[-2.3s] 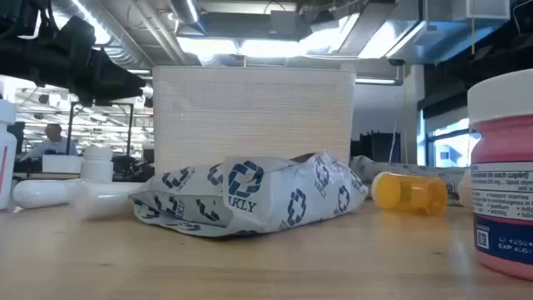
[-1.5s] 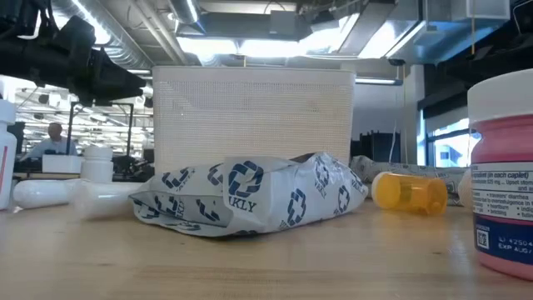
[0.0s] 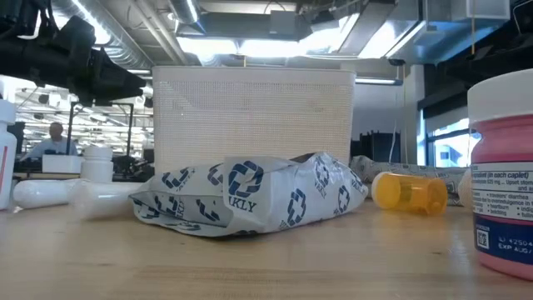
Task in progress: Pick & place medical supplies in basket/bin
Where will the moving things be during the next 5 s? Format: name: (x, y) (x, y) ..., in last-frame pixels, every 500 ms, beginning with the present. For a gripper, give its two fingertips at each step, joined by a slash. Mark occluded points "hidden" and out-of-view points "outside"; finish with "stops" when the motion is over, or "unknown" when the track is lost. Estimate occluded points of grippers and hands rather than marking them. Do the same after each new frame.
robot's left gripper: (143, 93)/(146, 85) (143, 93)/(146, 85) (143, 93)/(146, 85) (143, 93)/(146, 85) (143, 93)/(146, 85) (144, 93)/(146, 85) (144, 94)/(146, 80) (146, 91)/(145, 70) (129, 105)/(135, 91) (102, 133)/(108, 130) (92, 151)/(99, 156)

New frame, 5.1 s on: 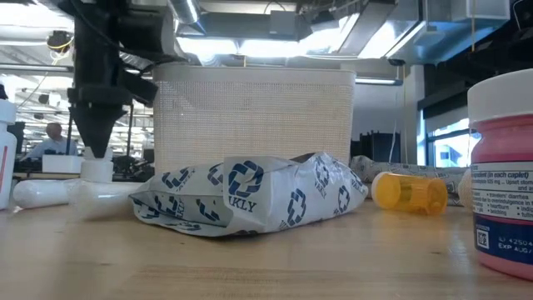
small white pill bottle: (97, 171) (97, 171) (97, 171) (123, 104) (165, 32) (226, 8) hidden hidden hidden hidden hidden
robot's left gripper: (93, 152)/(100, 158) (100, 157)/(106, 159) (98, 158)/(102, 159) (92, 130)/(92, 124) (170, 5)/outside (226, 17)/(230, 9) (238, 108)/(240, 106) (227, 146)/(230, 146) (221, 154)/(225, 154) (222, 142)/(226, 142) (236, 55)/(239, 51)

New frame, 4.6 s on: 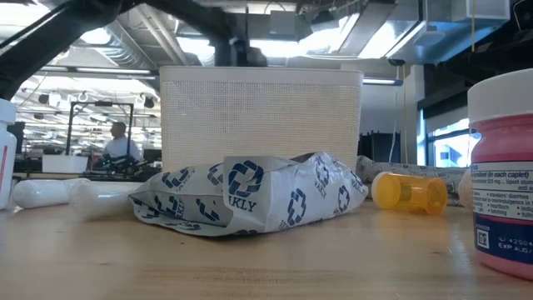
robot's left gripper: (227, 129)/(231, 129) (227, 37)/(230, 32) outside (128, 16)/outside (89, 49)/(62, 26) (87, 56)/(48, 26) (86, 57)/(40, 16) (75, 56)/(37, 13) (29, 83)/(2, 64) (7, 95)/outside outside

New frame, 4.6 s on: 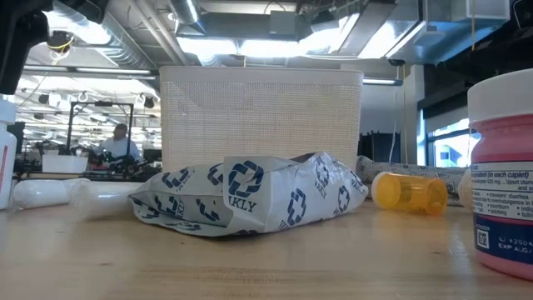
white bottle with red-marked label: (3, 156) hidden hidden hidden (163, 30) (246, 19) hidden hidden hidden hidden hidden
robot's left gripper: (6, 94)/outside outside outside outside outside (234, 31)/(241, 24) (235, 102)/(240, 99) (227, 131)/(231, 129) (220, 149)/(224, 148) (220, 148)/(225, 147) (231, 118)/(235, 117)

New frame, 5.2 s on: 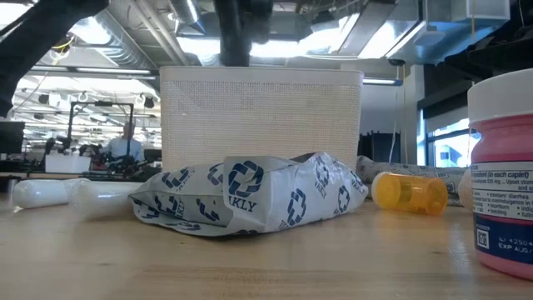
robot's left gripper: (239, 84)/(244, 81) (211, 6)/outside outside outside outside outside outside outside (32, 44)/(30, 21) outside (239, 72)/(244, 66)
robot's right gripper: (468, 55)/(446, 59) (469, 58)/(446, 62) (468, 56)/(446, 60) (466, 55)/(444, 57) (464, 47)/(444, 49) (464, 47)/(444, 49) (464, 47)/(444, 49) (464, 47)/(444, 49) (463, 44)/(444, 45) (463, 41)/(444, 43) (463, 45)/(444, 47)

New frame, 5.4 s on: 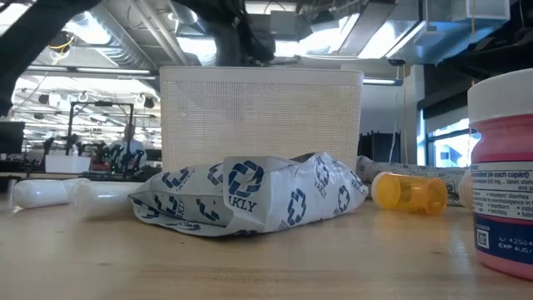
robot's left gripper: (235, 126)/(239, 124) (233, 150)/(234, 148) (231, 157)/(233, 157) (234, 148)/(236, 147) (265, 54)/(269, 47) (236, 19)/(237, 8) (189, 39)/(186, 26) (159, 63)/(154, 51) (151, 78)/(146, 66) stops
robot's right gripper: (465, 59)/(444, 61) (465, 62)/(444, 63) (465, 64)/(444, 66) (465, 64)/(444, 66) (464, 37)/(443, 52) (461, 32)/(446, 58) (410, 62)/(412, 80) (384, 101)/(389, 114) (372, 150)/(385, 157) (372, 166)/(384, 173) (367, 160)/(378, 168)

